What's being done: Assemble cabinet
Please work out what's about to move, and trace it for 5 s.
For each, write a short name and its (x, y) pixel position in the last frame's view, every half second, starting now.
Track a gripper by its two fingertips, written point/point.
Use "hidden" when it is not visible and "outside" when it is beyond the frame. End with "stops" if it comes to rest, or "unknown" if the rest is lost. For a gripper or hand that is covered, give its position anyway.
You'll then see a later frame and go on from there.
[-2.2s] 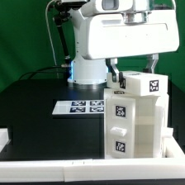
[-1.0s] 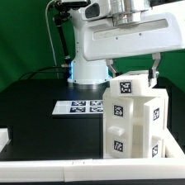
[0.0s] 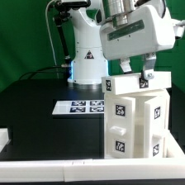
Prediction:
gripper: (130, 80)/(146, 79) (138, 79)/(142, 80) (145, 78)/(138, 80) (149, 77)/(137, 81) (150, 62)/(139, 63) (140, 64)/(153, 61) (137, 66)/(171, 59) (131, 69)/(176, 59) (134, 72)/(173, 62) (140, 73)/(161, 65) (145, 80)/(148, 72)

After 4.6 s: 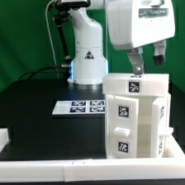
white cabinet top: (136, 84) (136, 84) (136, 84) (137, 84) (138, 84) (140, 85) (139, 85) (136, 85) (136, 85) (138, 84) (139, 85)
gripper: (142, 73)/(158, 65) (144, 82)/(146, 74) (137, 88)/(142, 78) (136, 87)/(141, 80) (129, 86)/(147, 81) (127, 85)/(151, 81) (124, 84)/(153, 82) (123, 83)/(151, 84) (124, 82)/(147, 85) (129, 82)/(142, 86) (134, 81)/(136, 87)

